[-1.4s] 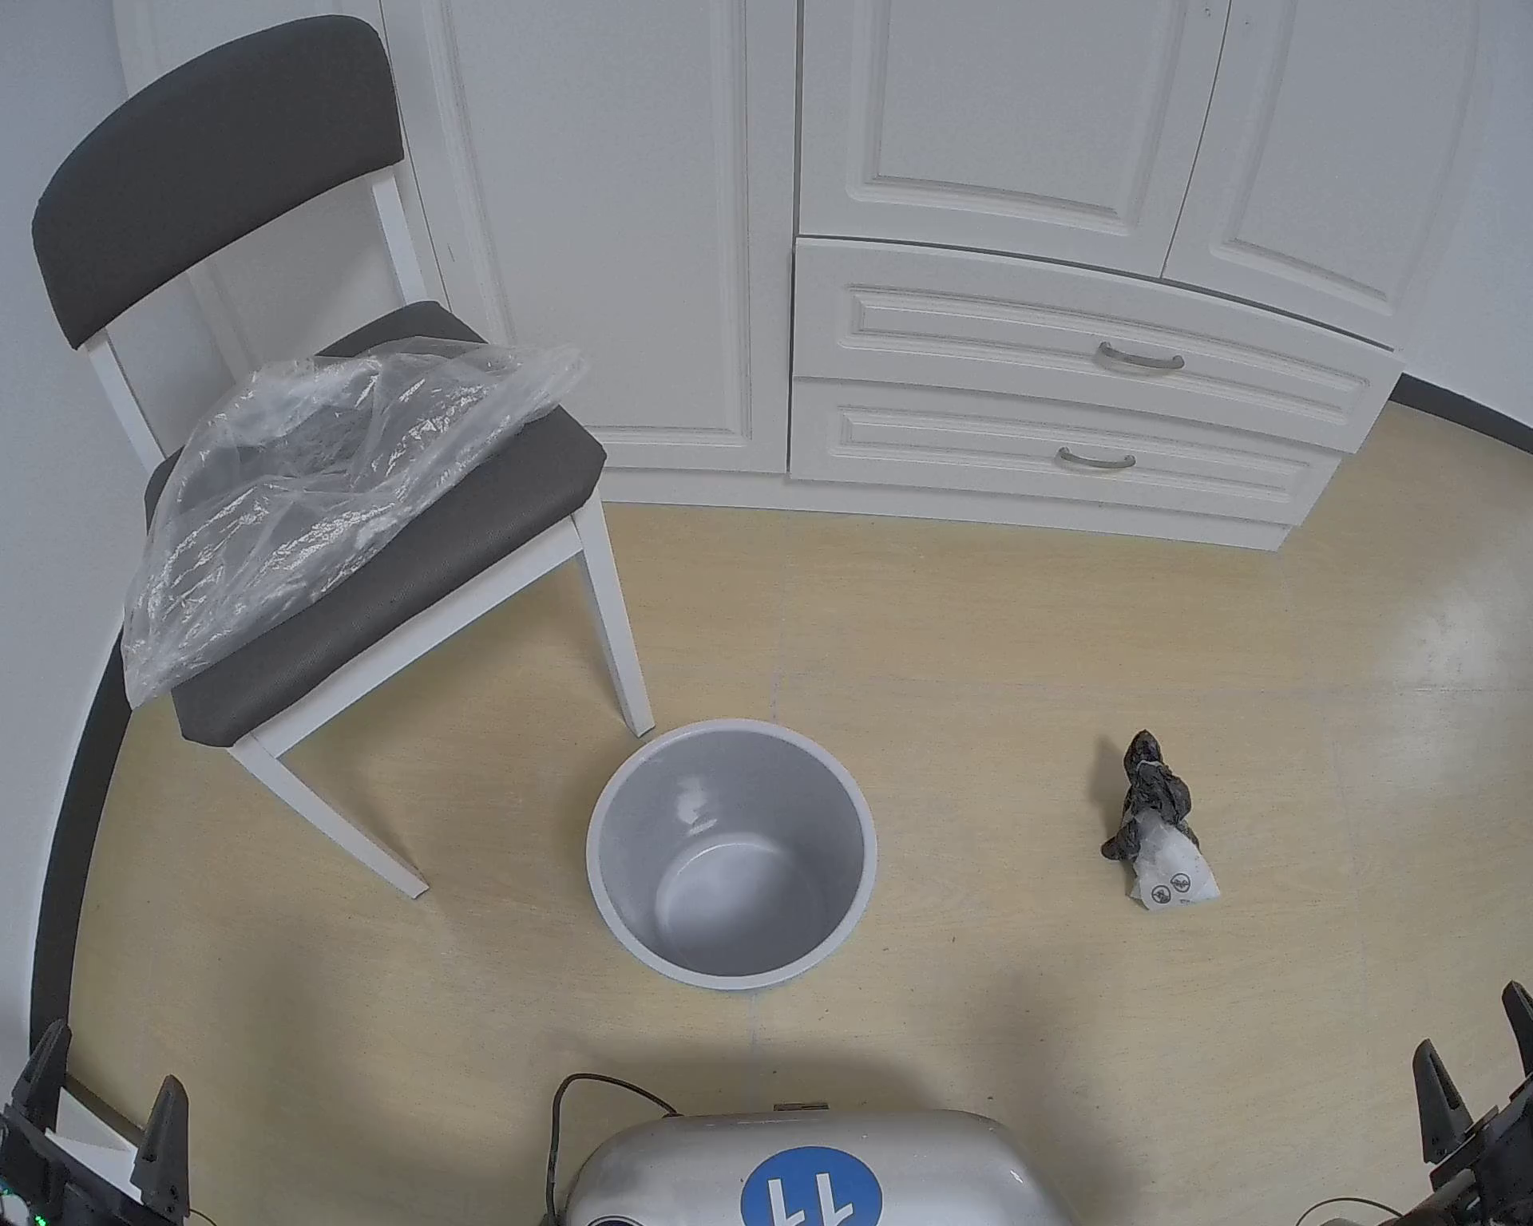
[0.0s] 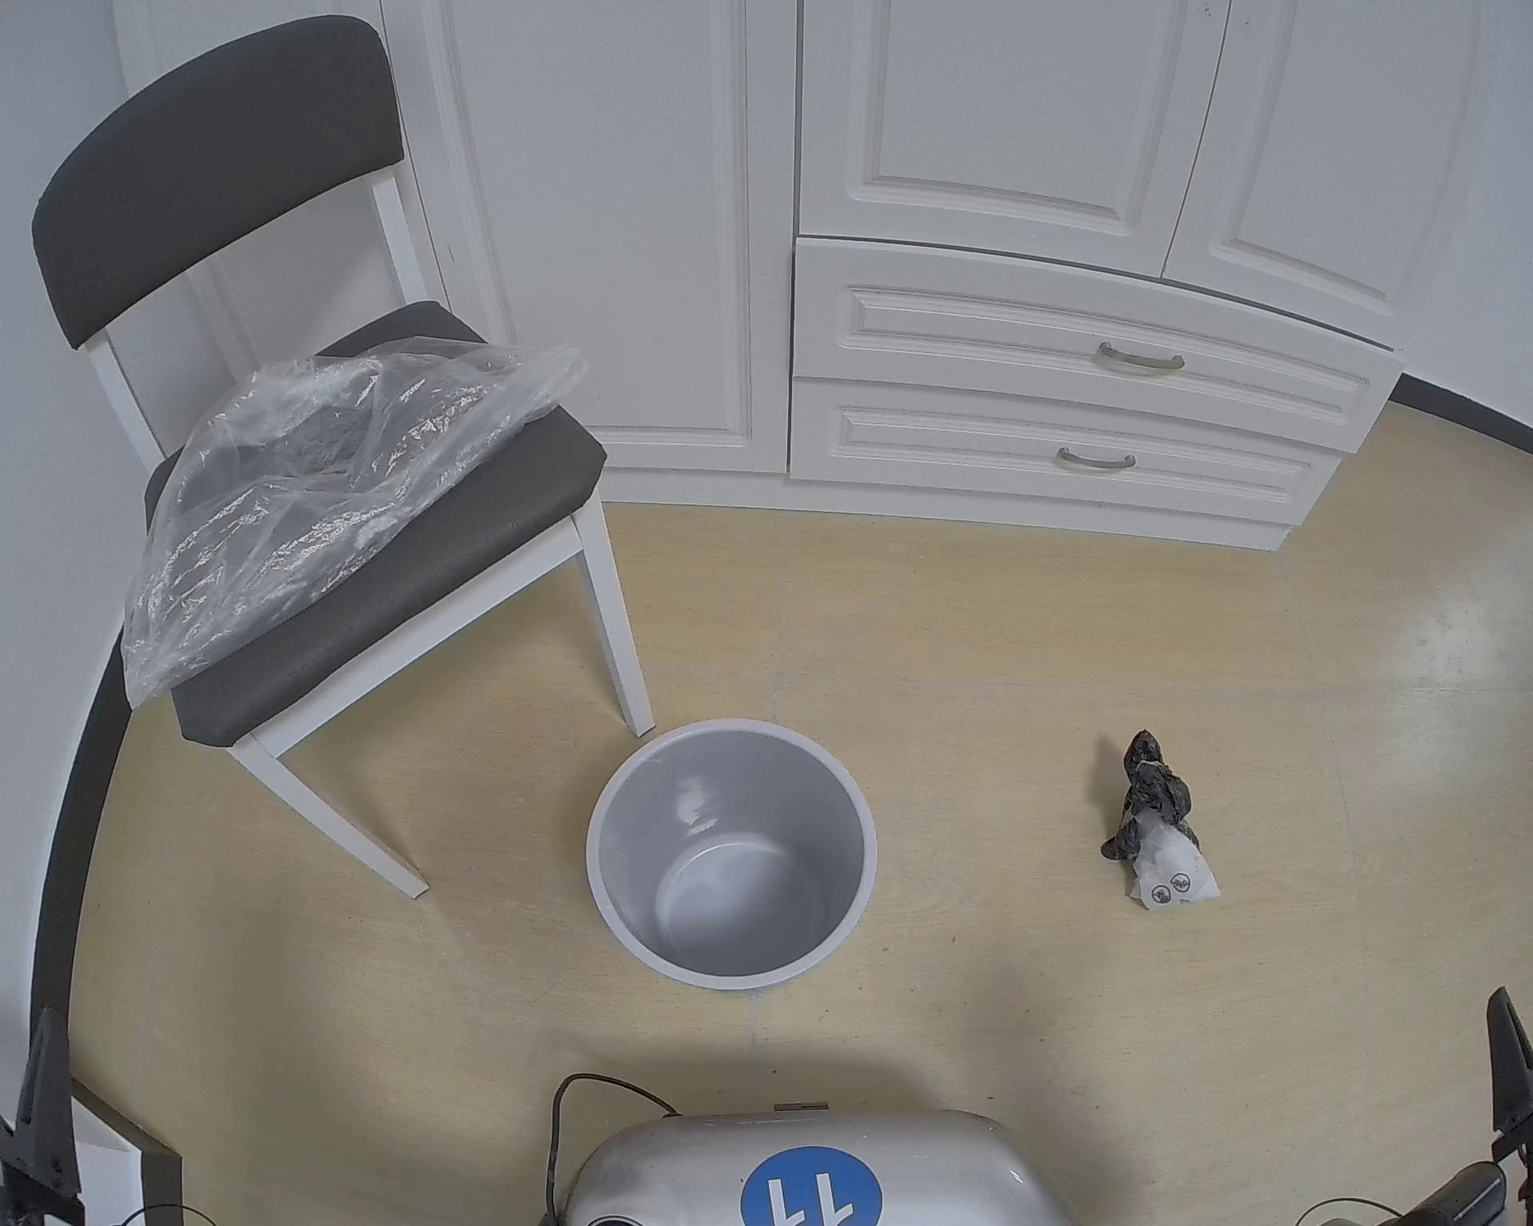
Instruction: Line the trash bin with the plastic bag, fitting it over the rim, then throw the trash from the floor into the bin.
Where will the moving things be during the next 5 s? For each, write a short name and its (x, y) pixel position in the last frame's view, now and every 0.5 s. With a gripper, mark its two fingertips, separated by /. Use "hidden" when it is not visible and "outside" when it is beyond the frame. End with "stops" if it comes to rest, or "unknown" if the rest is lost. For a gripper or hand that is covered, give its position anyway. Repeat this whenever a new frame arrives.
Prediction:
clear plastic bag: (323, 491) (323, 490) (323, 489) (323, 488) (323, 487) (325, 480) (324, 466) stops
robot's left gripper: outside/(54, 1013) (28, 944)/(134, 1018) (40, 807)/(155, 847) (2, 736)/(108, 767) (36, 723)/(137, 743) (41, 690)/(137, 686) (15, 626)/(101, 587) (55, 652)/(140, 617) (68, 656)/(149, 618) (76, 640)/(152, 594) (83, 627)/(150, 578)
robot's right gripper: (1499, 992)/outside (1443, 984)/(1510, 929) (1365, 761)/(1442, 749) (1345, 618)/(1420, 638) (1347, 593)/(1423, 613) (1355, 573)/(1430, 596) (1351, 572)/(1426, 596) (1344, 578)/(1421, 600) (1335, 585)/(1413, 606) stops

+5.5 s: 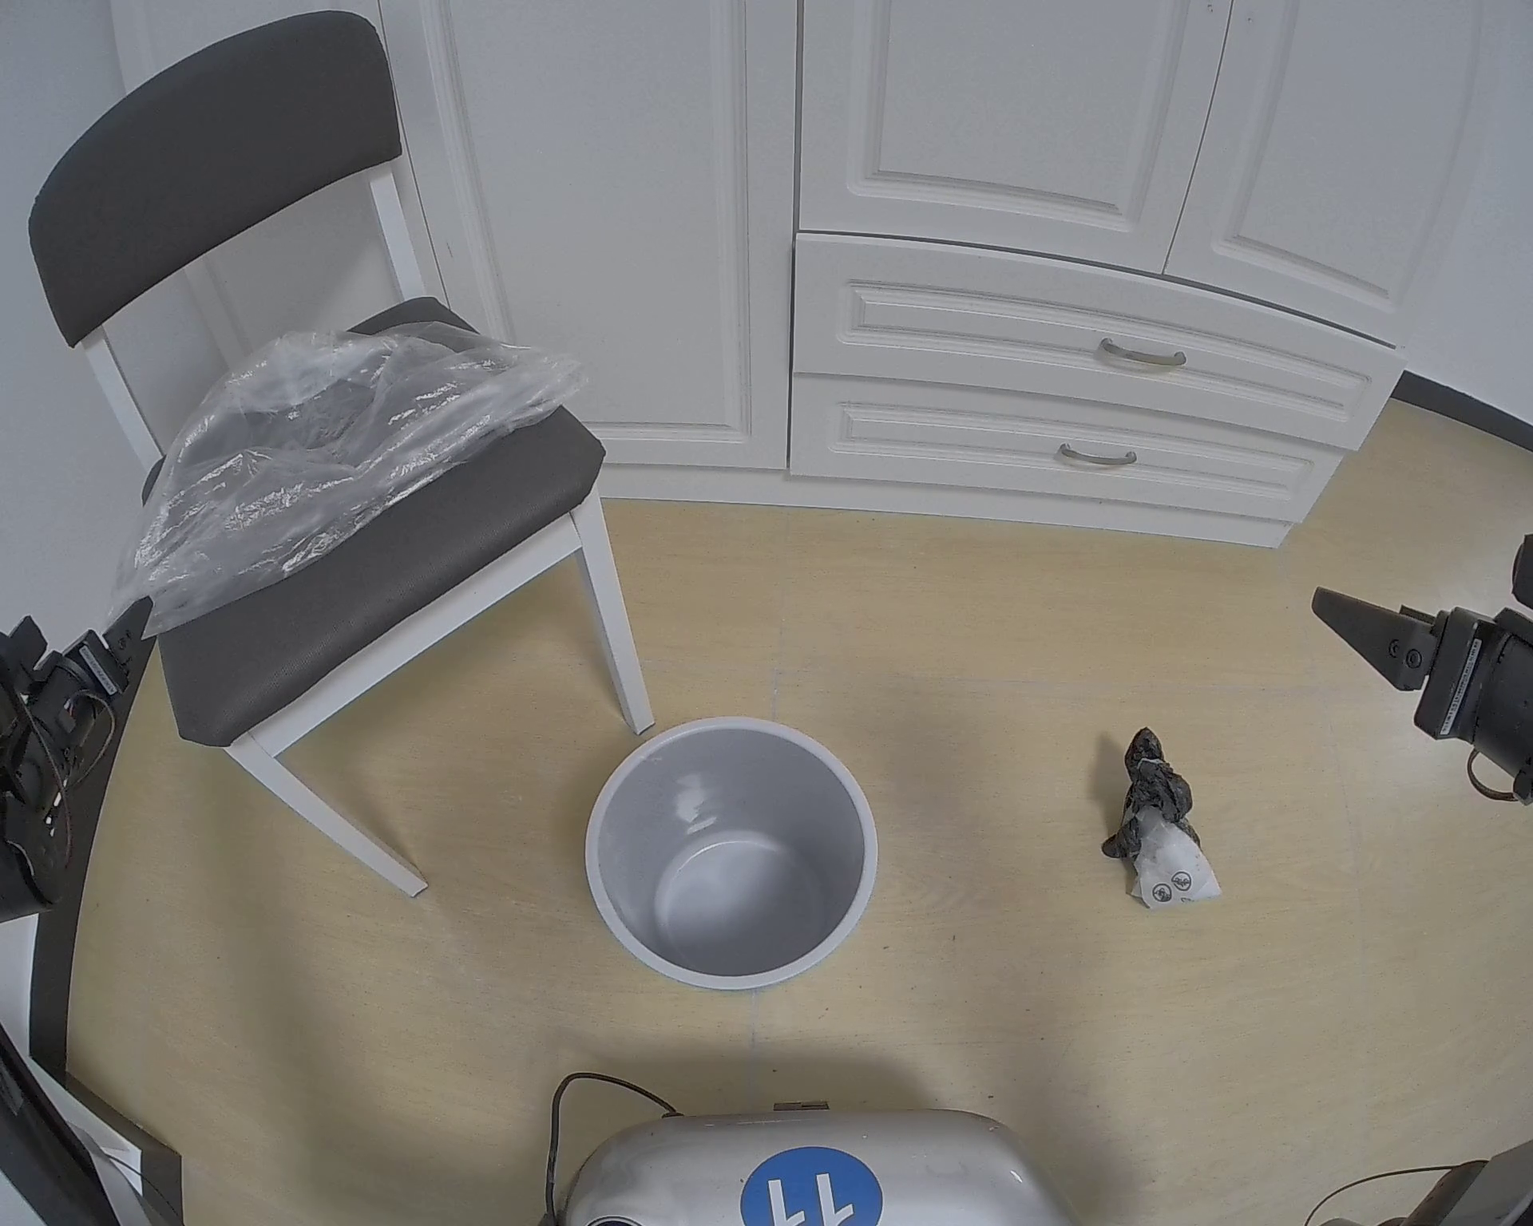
clear plastic bag: (326, 457) (324, 463) (322, 468) (321, 473) (321, 475) (321, 478) (331, 516) (347, 578) (371, 639) (424, 692) (455, 722)
robot's left gripper: (85, 645)/(143, 600) (90, 648)/(146, 606) (114, 621)/(117, 618) (117, 599)/(120, 596) (131, 549)/(135, 546) (140, 566)/(144, 564) (115, 512)/(118, 510) (110, 552)/(111, 552) (162, 585)/(164, 584) (225, 559)/(227, 558) (228, 567)/(230, 565)
robot's right gripper: (1322, 598)/(1402, 615) (1317, 603)/(1398, 619) (1319, 592)/(1399, 609) (1317, 577)/(1410, 570) (1279, 645)/(1389, 605) (1191, 730)/(1318, 664) (1109, 812)/(1243, 735) (1025, 865)/(1164, 793) (937, 927)/(1080, 856) (896, 977)/(1039, 906) (869, 925)/(1014, 869)

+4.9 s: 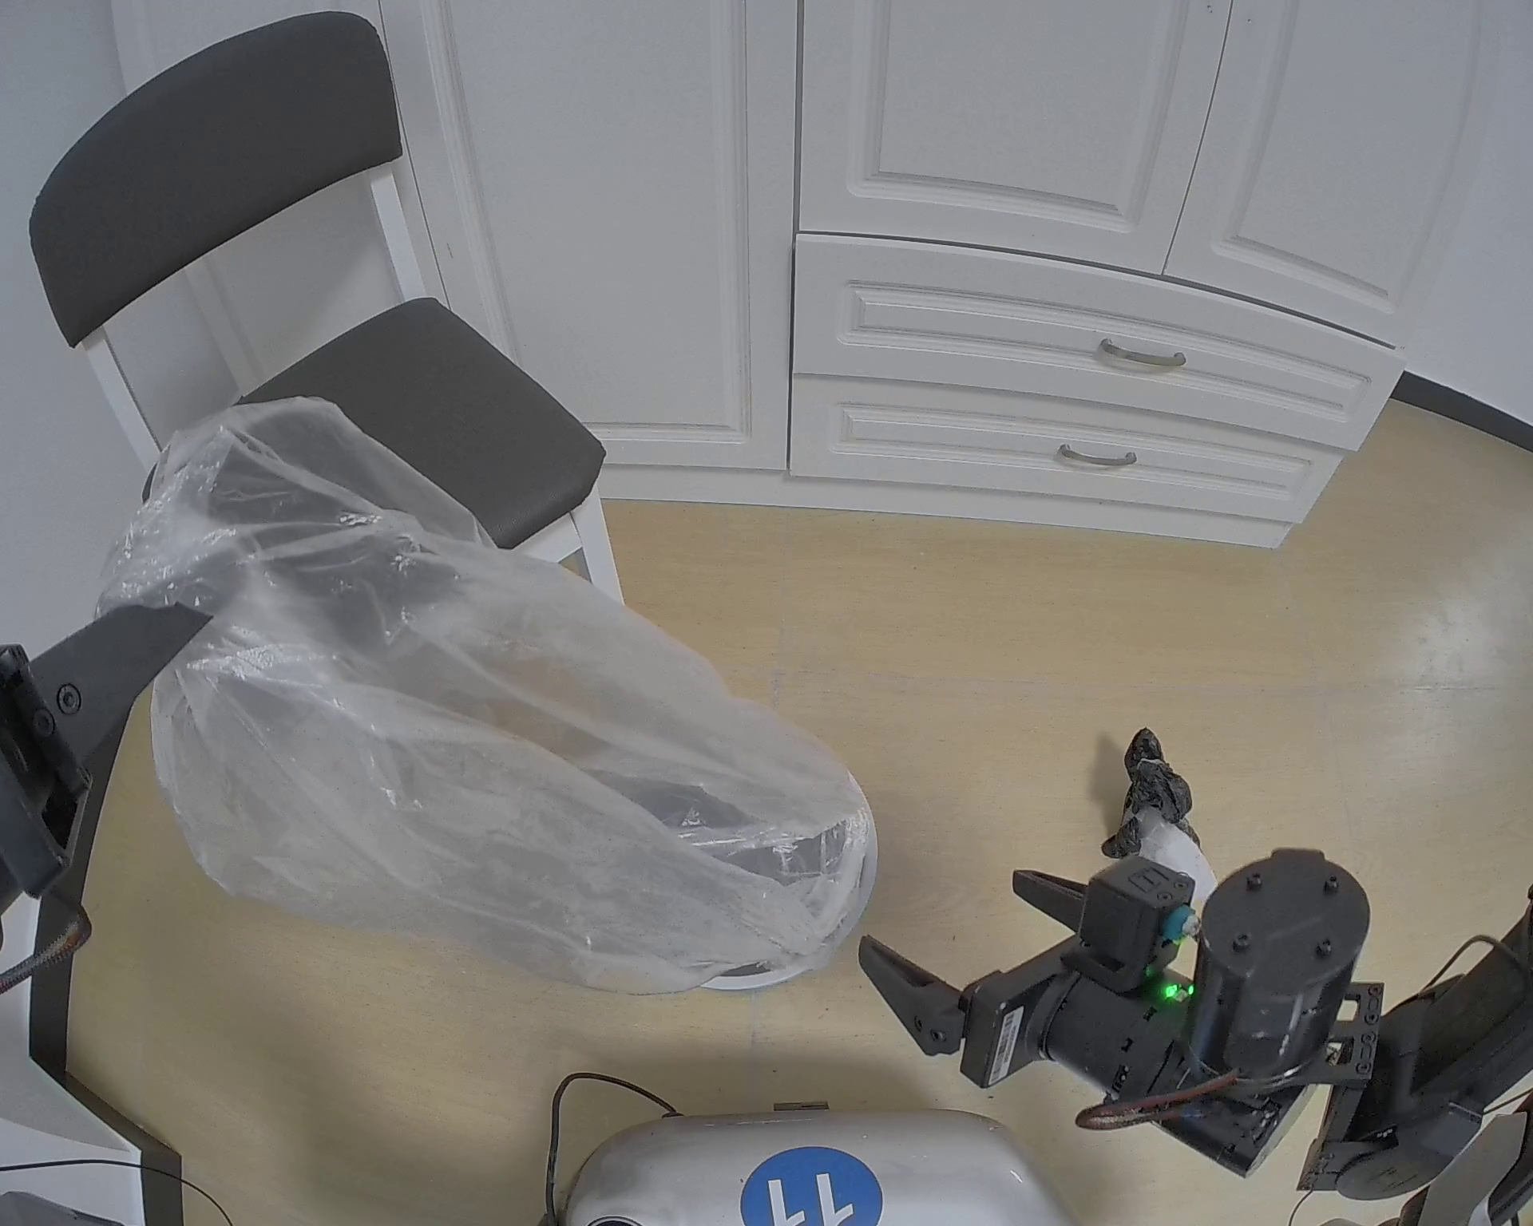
clear plastic bag: (455, 723) (453, 718) (427, 694) (405, 678) (397, 691) (388, 704) (392, 719) (400, 733) (449, 755) (608, 809) (767, 862)
robot's left gripper: (228, 566)/(231, 564) (222, 564)/(224, 562) (196, 550)/(197, 548) (160, 534)/(160, 533) (151, 530)/(151, 528) (99, 510)/(95, 509) (102, 542)/(99, 543) (105, 545)/(101, 546) (155, 593)/(153, 595) (318, 776)/(321, 781) (386, 928)/(393, 935)
robot's right gripper: (870, 944)/(1016, 880) (941, 911)/(1064, 880) (930, 757)/(1037, 762) (814, 816)/(919, 811) (765, 839)/(871, 839) (740, 856)/(846, 857) (734, 880)/(841, 877) (784, 866)/(802, 866) (818, 828)/(824, 828) (969, 881)/(975, 877) (1234, 776)/(1240, 771)

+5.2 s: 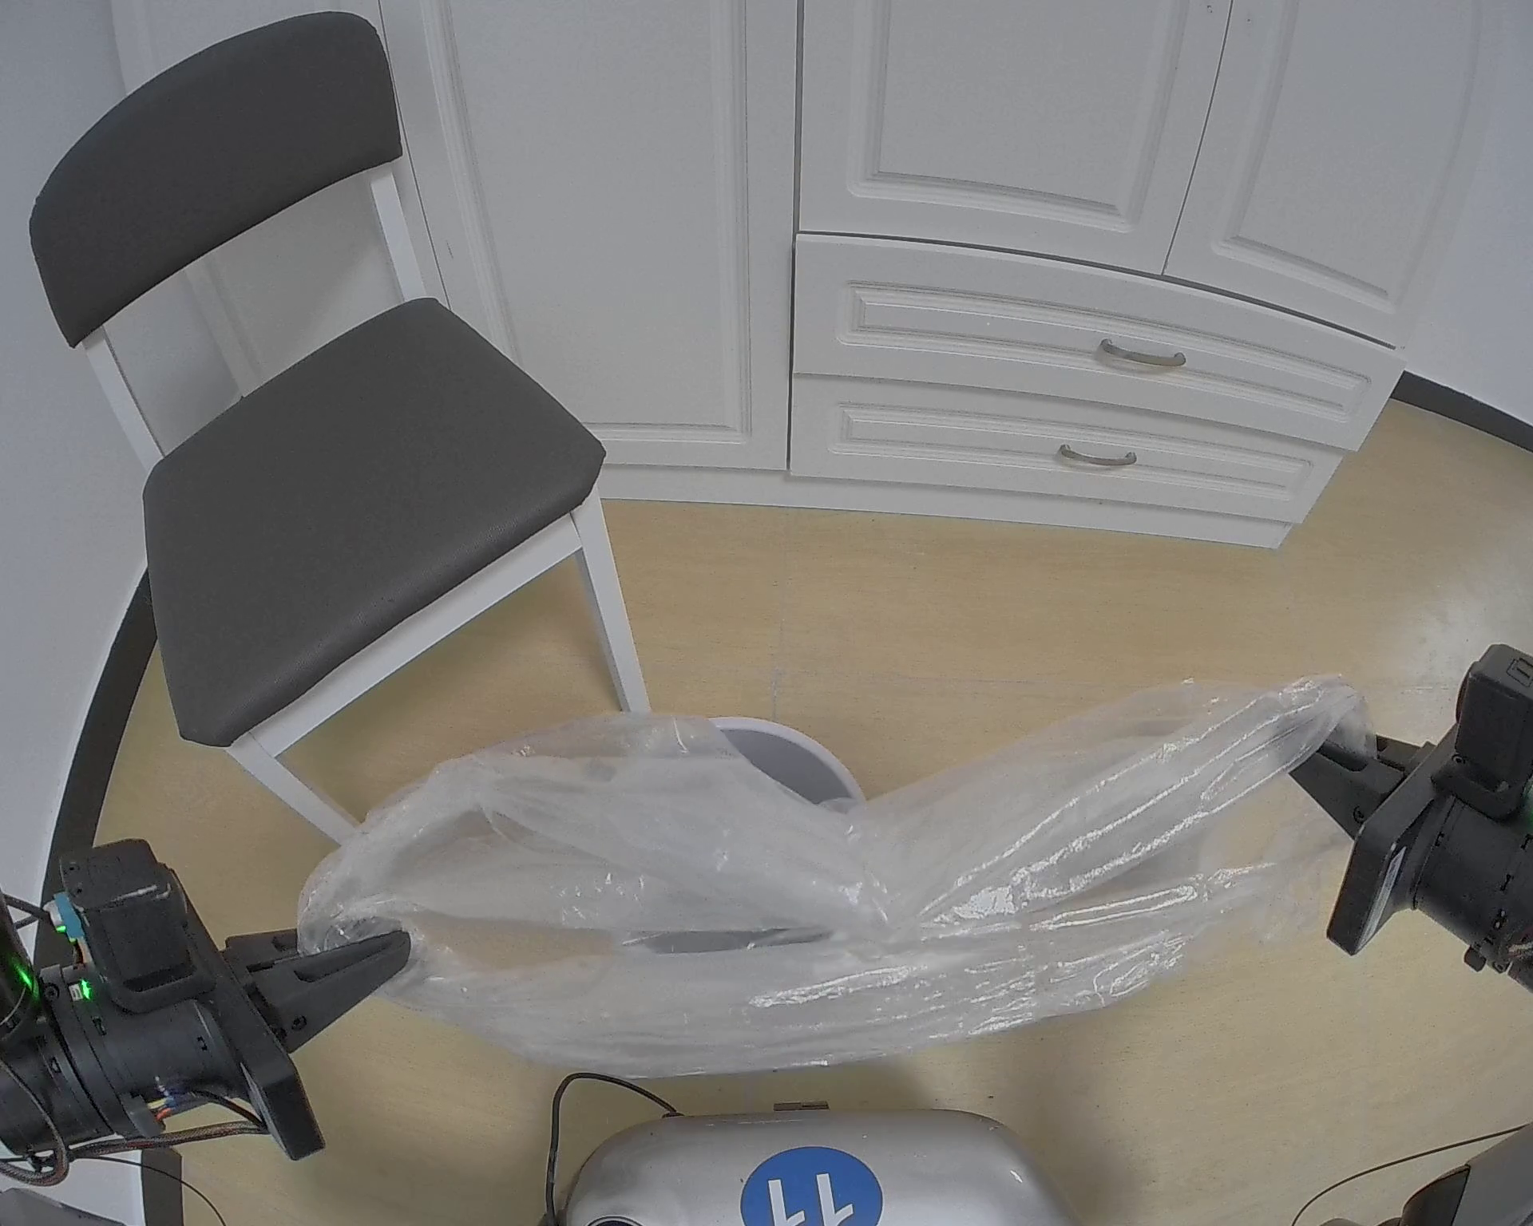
clear plastic bag: (831, 884) (831, 865) (829, 860) (825, 865) (821, 870) (828, 876) (842, 884) (857, 892) (862, 894) (862, 880) (834, 807)
robot's left gripper: (395, 933)/(402, 941) (387, 917)/(394, 924) (383, 912)/(391, 919) (382, 904)/(390, 911) (400, 889)/(408, 896) (406, 885)/(414, 892) (424, 901)/(432, 908) (431, 908)/(439, 915) (436, 907)/(444, 914) (523, 832)/(532, 839) (660, 696)/(670, 703)
robot's right gripper: (1279, 734)/(1286, 729) (1314, 737)/(1320, 732) (1324, 768)/(1331, 763) (1322, 774)/(1329, 768) (1294, 778)/(1301, 772) (1274, 780)/(1281, 773) (1313, 771)/(1320, 764) (1296, 799)/(1303, 791) (1294, 801)/(1301, 793) (1202, 841)/(1210, 832) (1047, 774)/(1056, 767)

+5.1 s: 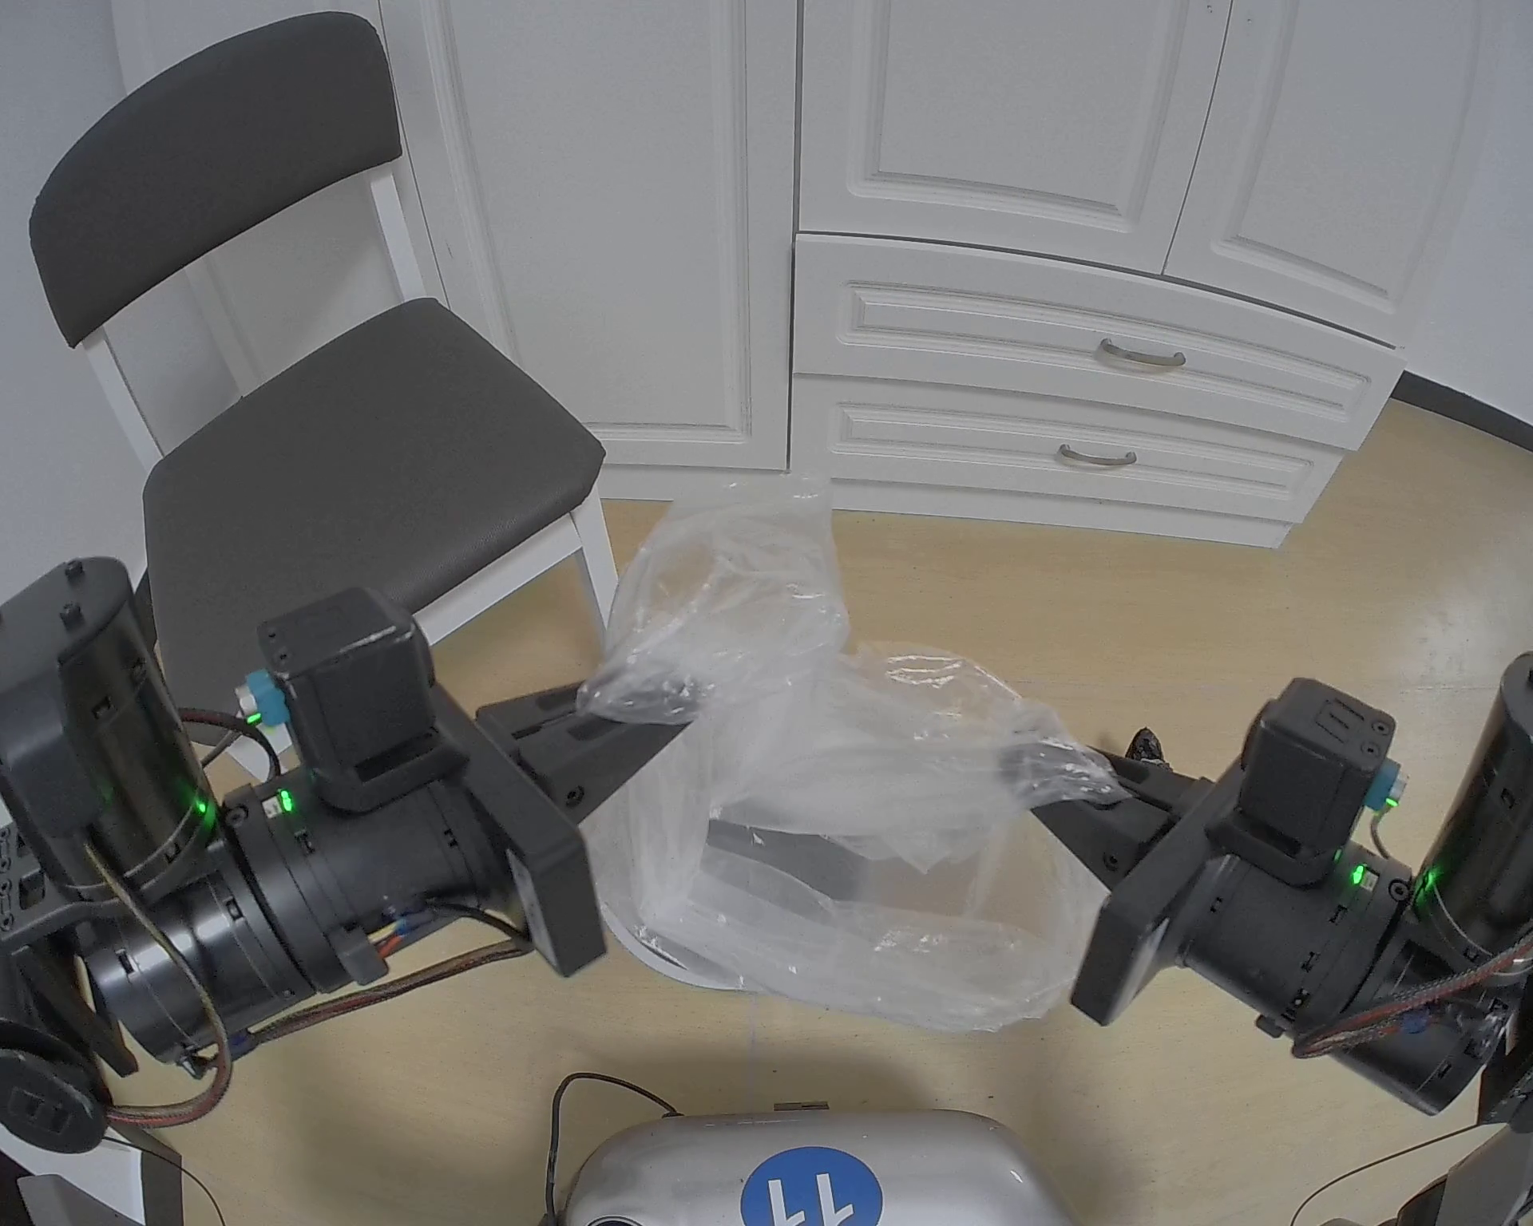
clear plastic bag: (826, 790) (775, 805) (723, 819) (751, 846) (775, 867) (779, 866) (765, 852) (750, 849) (753, 829) (755, 819) (760, 844)
robot's left gripper: (684, 679)/(695, 686) (677, 702)/(687, 709) (670, 734)/(679, 740) (719, 803)/(727, 808) (788, 848)/(795, 853) (773, 804)/(780, 807) (752, 779)/(759, 781) (695, 769)/(701, 771) (677, 729)/(684, 730) (652, 712)/(658, 714) (566, 760)/(572, 763)
robot's right gripper: (1009, 754)/(1018, 748) (875, 758)/(885, 753) (821, 813)/(829, 809) (812, 845)/(819, 842) (858, 837)/(864, 835) (864, 827)/(870, 825) (853, 826)/(859, 824) (811, 821)/(817, 820) (788, 842)/(793, 842) (912, 766)/(918, 765) (1003, 825)/(1008, 823)

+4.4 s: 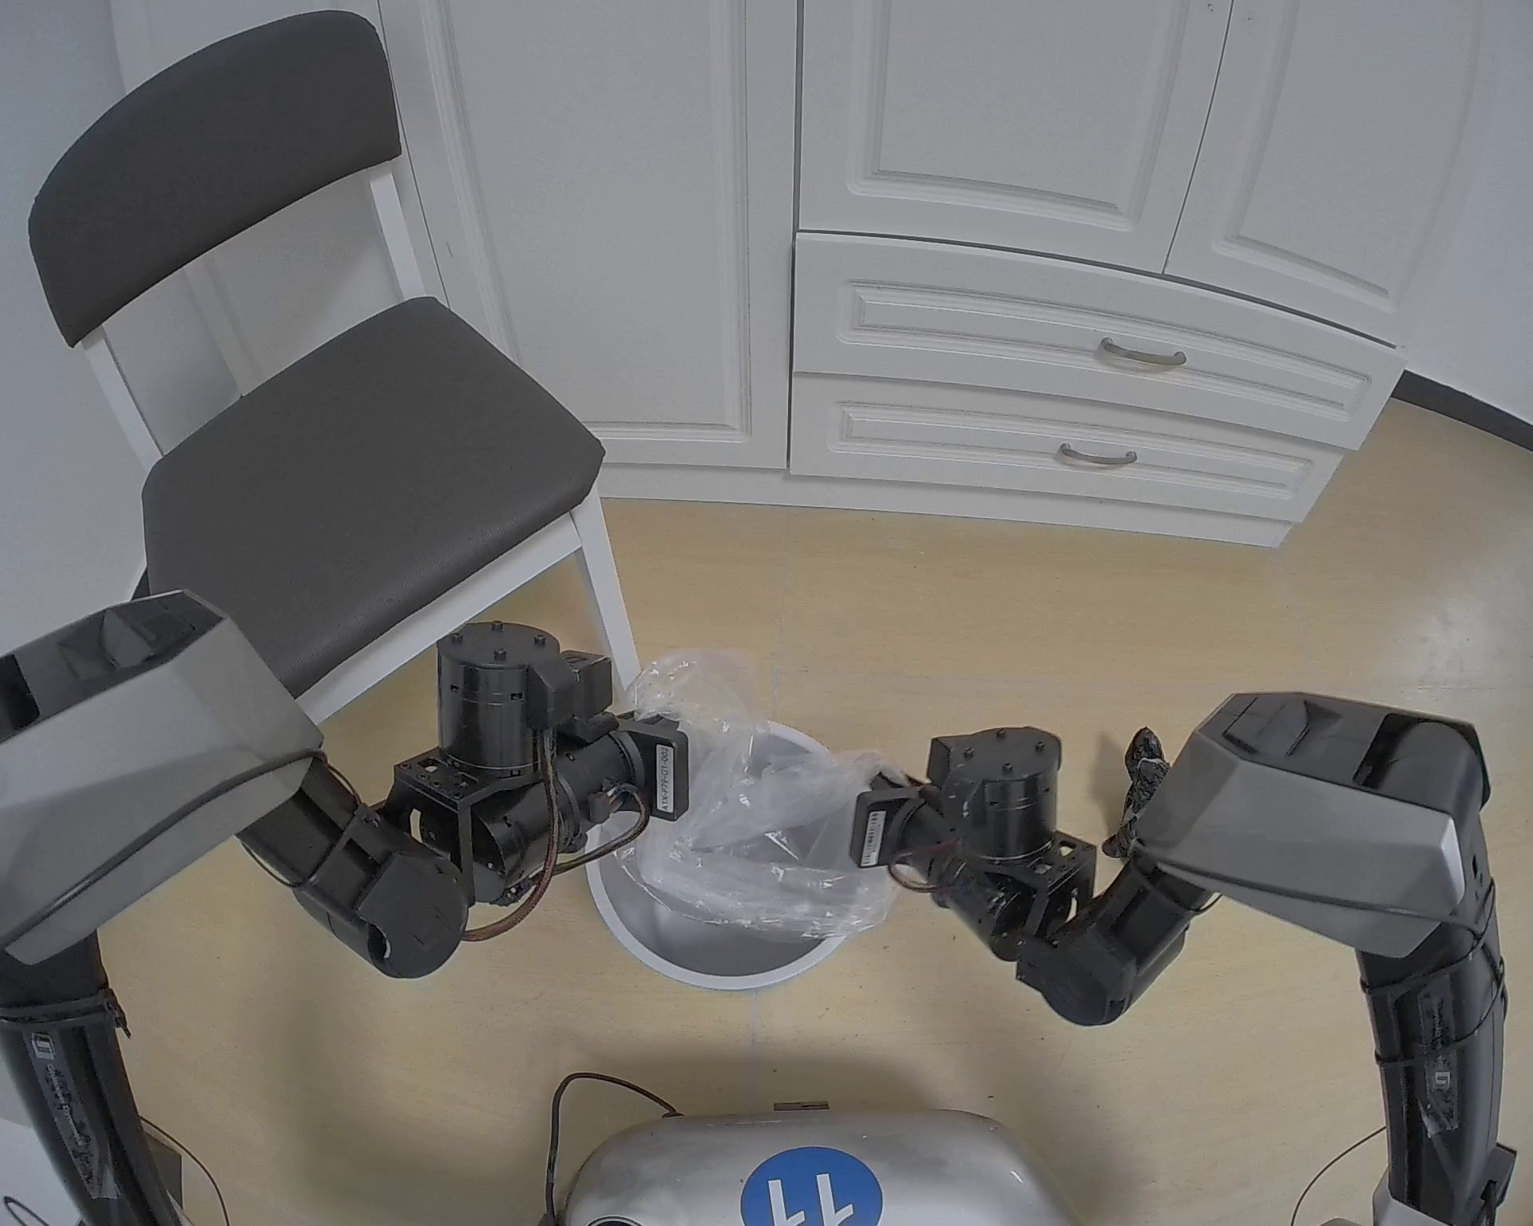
clear plastic bag: (755, 814) (759, 839) (764, 864) (763, 894) (762, 900) (762, 888) (766, 867) (771, 848) (769, 881) (776, 919) (764, 941)
robot's left gripper: (666, 713)/(673, 714) (569, 752)/(575, 755) (556, 804)/(562, 808) (547, 866)/(553, 871) (538, 872)/(543, 877) (515, 866)/(519, 871) (548, 820)/(554, 824) (573, 804)/(579, 807) (578, 855)/(584, 859) (561, 911)/(565, 916) (553, 926)/(557, 931)
robot's right gripper: (874, 774)/(880, 773) (995, 812)/(1000, 810) (1026, 882)/(1031, 879) (1014, 938)/(1019, 934) (1020, 944)/(1024, 940) (1041, 943)/(1046, 939) (1029, 913)/(1033, 909) (1028, 864)/(1033, 861) (1013, 915)/(1018, 911) (1036, 973)/(1040, 968) (1020, 1014)/(1024, 1009)

